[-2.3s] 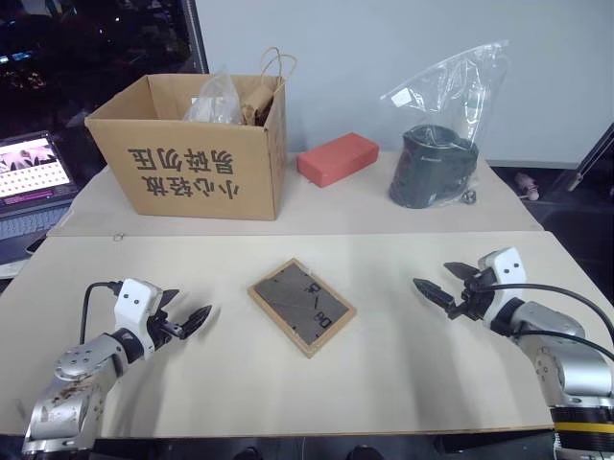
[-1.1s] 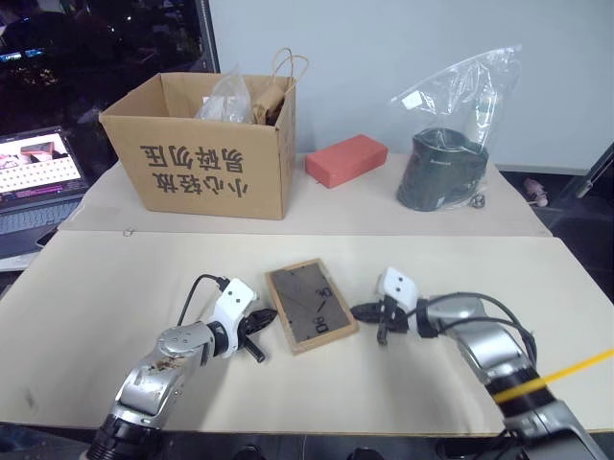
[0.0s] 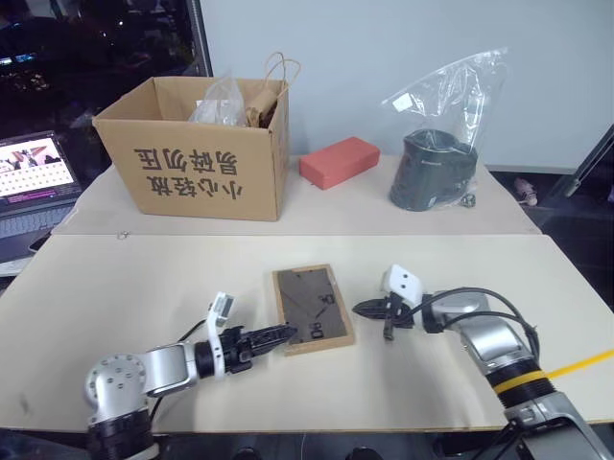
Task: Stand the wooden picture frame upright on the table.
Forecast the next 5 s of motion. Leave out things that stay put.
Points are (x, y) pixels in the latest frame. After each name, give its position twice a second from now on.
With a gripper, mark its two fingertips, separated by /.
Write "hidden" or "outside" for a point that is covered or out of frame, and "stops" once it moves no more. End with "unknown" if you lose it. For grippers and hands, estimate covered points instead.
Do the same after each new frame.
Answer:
wooden picture frame: (313, 309) (306, 306) (290, 299) (291, 276) (287, 273) (292, 284) (295, 282) (298, 279) (297, 277) (298, 275) (299, 272)
left gripper: (297, 331)/(289, 328) (319, 320)/(309, 327) (300, 316)/(292, 323) (296, 304)/(291, 310) (293, 301)/(287, 308) (298, 310)/(292, 317) (301, 309)/(295, 316) (302, 306)/(296, 313) (302, 304)/(296, 311) stops
right gripper: (352, 310)/(355, 307) (337, 318)/(340, 315) (343, 310)/(347, 307) (363, 245)/(368, 241) (366, 249)/(371, 246) (318, 279)/(327, 258) (290, 295)/(303, 264) (311, 285)/(321, 257) (330, 269)/(337, 257) (327, 257)/(334, 258) (326, 249)/(333, 252)

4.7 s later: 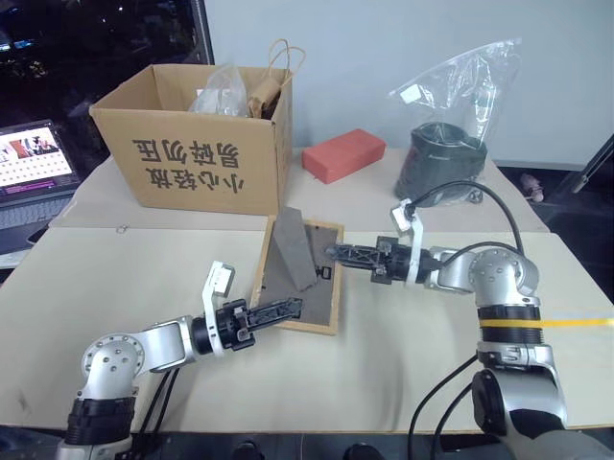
wooden picture frame: (299, 274) (298, 270) (296, 273) (294, 269) (296, 269) (299, 270) (313, 245) (320, 214) (318, 231) (317, 248) (317, 264)
left gripper: (303, 302)/(297, 310) (302, 301)/(296, 309) (301, 303)/(296, 310) (299, 299)/(294, 306) (301, 297)/(295, 303) (305, 297)/(297, 303) (245, 302)/(233, 302) (222, 293)/(210, 276) (220, 286)/(206, 267) (220, 283)/(203, 266) (220, 279)/(201, 264)
right gripper: (325, 252)/(333, 255) (326, 246)/(334, 250) (338, 262)/(344, 260) (376, 223)/(372, 264) (351, 239)/(351, 265) (330, 244)/(334, 258) (345, 228)/(344, 243) (337, 243)/(343, 239) (344, 273)/(351, 263) (364, 303)/(370, 287) (384, 333)/(390, 310)

